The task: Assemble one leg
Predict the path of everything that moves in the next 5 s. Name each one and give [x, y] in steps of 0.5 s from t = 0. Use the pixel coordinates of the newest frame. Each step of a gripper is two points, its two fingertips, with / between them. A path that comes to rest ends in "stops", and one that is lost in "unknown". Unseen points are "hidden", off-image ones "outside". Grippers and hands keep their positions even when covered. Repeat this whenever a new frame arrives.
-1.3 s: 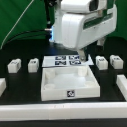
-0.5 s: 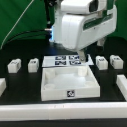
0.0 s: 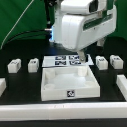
white square tabletop: [69, 82] [69, 82] [69, 82] [69, 82] [69, 82] [69, 82] [69, 82] [67, 81] [67, 81] [67, 81] [80, 86]
gripper: [85, 61]/[98, 53] [77, 61]/[85, 53] [75, 62]/[82, 54] [74, 64]/[76, 57] [75, 67]/[75, 59] [72, 71]/[70, 62] [73, 74]/[71, 64] [72, 72]/[72, 66] [72, 69]/[72, 68] [72, 69]/[72, 68] [82, 73]/[82, 72]

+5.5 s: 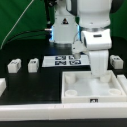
white square tabletop: [92, 88] [94, 90] stops
gripper: [95, 75]/[95, 74] [98, 76]/[97, 75] [98, 79]/[96, 73] [99, 81]/[96, 71] [96, 72]/[95, 63] [93, 68]/[94, 59] [86, 68]/[96, 61] [96, 62]/[114, 59] [111, 60]/outside [110, 59]/outside [110, 58]/[126, 56]

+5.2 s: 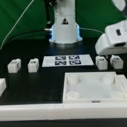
white tagged table leg: [117, 62] [117, 62] [117, 62] [117, 62] [117, 62] [116, 61] [112, 53] [111, 49] [111, 48] [113, 50] [116, 48]
gripper: [112, 59]/outside [114, 62]/outside [113, 63]/outside [111, 65]/outside [114, 65]/[124, 64] [115, 65]/[122, 64] [109, 53]/[117, 53] [108, 47]/[116, 46] [110, 48]/[119, 47] [111, 46]/[120, 44] [114, 45]/[123, 43]

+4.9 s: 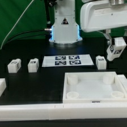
white tagged table leg: [116, 49] [114, 47] [117, 55] [117, 61] [116, 66] [116, 68] [116, 70] [122, 71] [118, 76] [124, 77] [122, 79]
gripper: [114, 45]/[123, 43] [112, 42]/[121, 40] [117, 52]/[126, 50] [112, 53]/[123, 52] [114, 57]/[125, 56] [114, 61]/[124, 59] [112, 63]/[123, 61] [119, 63]/outside [117, 67]/outside [121, 67]/outside [120, 70]/outside

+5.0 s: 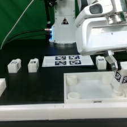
white square tabletop: [94, 90] [92, 89] [91, 89] [90, 89] stops
white tagged table leg: [122, 79] [120, 80] [118, 81] [117, 81] [117, 81] [117, 81] [117, 81] [117, 81] [117, 81] [117, 81] [115, 81]
gripper: [120, 70]/outside [118, 73]/outside [115, 73]/[126, 71] [109, 74]/outside [112, 69]/outside [115, 66]/outside [109, 67]/outside [109, 66]/outside [108, 72]/outside [108, 77]/outside [113, 75]/[123, 72]

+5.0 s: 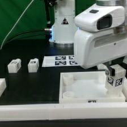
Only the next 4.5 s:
white square tabletop: [89, 89] [90, 89] [93, 89] [95, 89] [95, 91] stops
white tagged table leg: [115, 81] [116, 81] [117, 81] [118, 82] [118, 82] stops
gripper: [113, 75]/[123, 72] [112, 75]/[122, 72] [111, 75]/[124, 74] [110, 74]/[122, 76] [112, 73]/[119, 77] [114, 72]/[118, 77] [114, 71]/[123, 80] [108, 72]/outside [104, 75]/outside [104, 77]/outside

